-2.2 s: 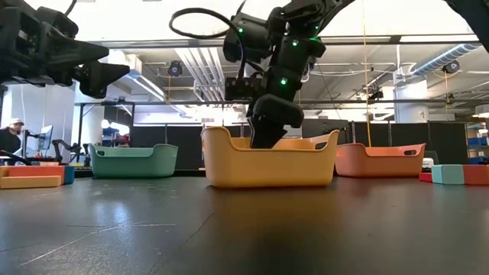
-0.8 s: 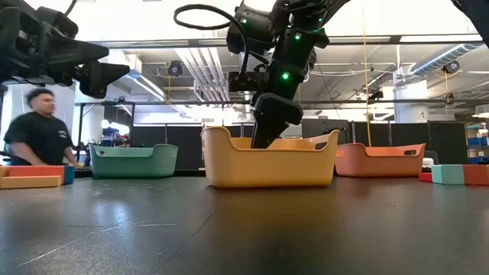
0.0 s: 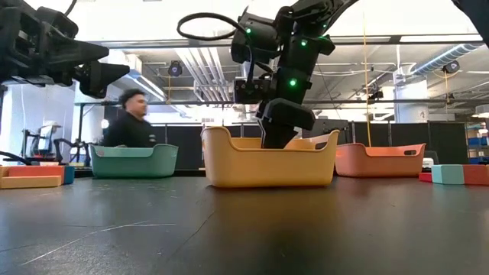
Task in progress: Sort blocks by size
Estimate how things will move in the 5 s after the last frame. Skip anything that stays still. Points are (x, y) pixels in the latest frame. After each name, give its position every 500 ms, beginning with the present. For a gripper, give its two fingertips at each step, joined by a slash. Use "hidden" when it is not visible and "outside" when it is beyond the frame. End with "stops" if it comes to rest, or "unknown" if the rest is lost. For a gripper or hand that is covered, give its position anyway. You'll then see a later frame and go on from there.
right gripper: (268, 168)/(264, 163) (271, 120)/(269, 116) (365, 68)/(362, 63) outside outside outside outside outside outside outside outside

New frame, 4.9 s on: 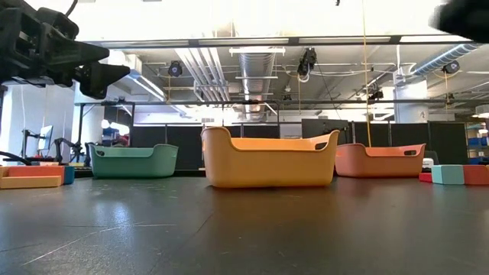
flat blue block: hidden (270, 112) (269, 122) (268, 137) hidden hidden hidden hidden hidden hidden hidden
right gripper: outside (268, 116)/(267, 111) (268, 126)/(266, 121) (268, 143)/(266, 138) (270, 158)/(268, 154) (283, 173)/(279, 167) (283, 173)/(279, 167) (285, 174)/(281, 168) (276, 164)/(273, 159) (267, 150)/(265, 144) outside

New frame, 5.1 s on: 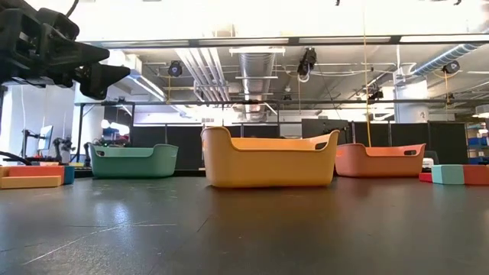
flat light green block: hidden hidden hidden hidden hidden hidden (300, 94) (258, 117) hidden hidden hidden
right gripper: outside outside outside outside outside outside (291, 94)/(286, 86) (246, 130)/(244, 124) (245, 153)/(245, 148) (255, 159)/(254, 154) (280, 137)/(276, 127)

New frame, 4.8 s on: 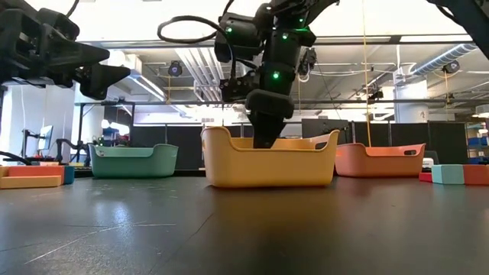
flat red block: (430, 177) (430, 177) (430, 177) (430, 177) (430, 177) (430, 177) (430, 178) (427, 178) (422, 177) (342, 128) (277, 142)
right gripper: (260, 163)/(258, 157) (311, 99)/(303, 81) (445, 122)/(433, 117) (463, 157)/(444, 147) (457, 167)/(435, 161) (451, 177)/(425, 176) (443, 181)/(418, 184) (433, 181)/(412, 183) (425, 178)/(407, 180) (346, 125)/(326, 126) (277, 141)/(260, 144)

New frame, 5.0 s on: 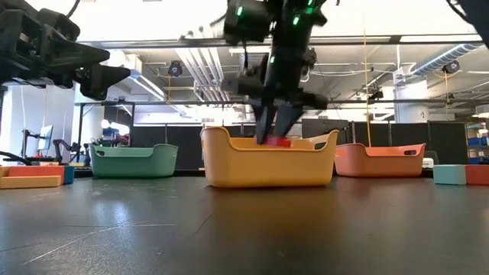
left gripper: (110, 54)/(131, 72) (110, 54)/(131, 72) (110, 54)/(131, 72) (110, 53)/(131, 70) (104, 11)/(128, 42) (100, 71)/(110, 97) (97, 131)/(93, 151) (53, 174)/(53, 167) (53, 183)/(55, 176) (40, 186)/(45, 180) (27, 190)/(36, 183)
right gripper: (277, 141)/(260, 144) (286, 161)/(268, 163) (278, 99)/(259, 103) (258, 59)/(241, 56) (267, 51)/(251, 44) (267, 49)/(256, 42) (267, 47)/(261, 40) (273, 43)/(267, 37) (272, 44)/(267, 38) (270, 50)/(265, 44) (268, 56)/(263, 50)

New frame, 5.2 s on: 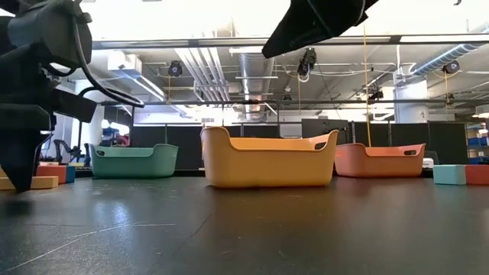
flat yellow-orange block: (26, 183) (64, 153) (160, 109) (222, 110) hidden hidden hidden hidden hidden hidden hidden
left gripper: (22, 192)/(32, 185) (59, 159)/(68, 153) (156, 112)/(162, 106) (227, 130)/(231, 125) (245, 170)/(248, 166) (248, 171)/(250, 167) outside outside outside outside outside
right gripper: (267, 58)/(262, 52) (275, 45)/(270, 40) outside outside outside outside outside outside (330, 36)/(324, 29) (333, 49)/(329, 43) (334, 51)/(329, 45)

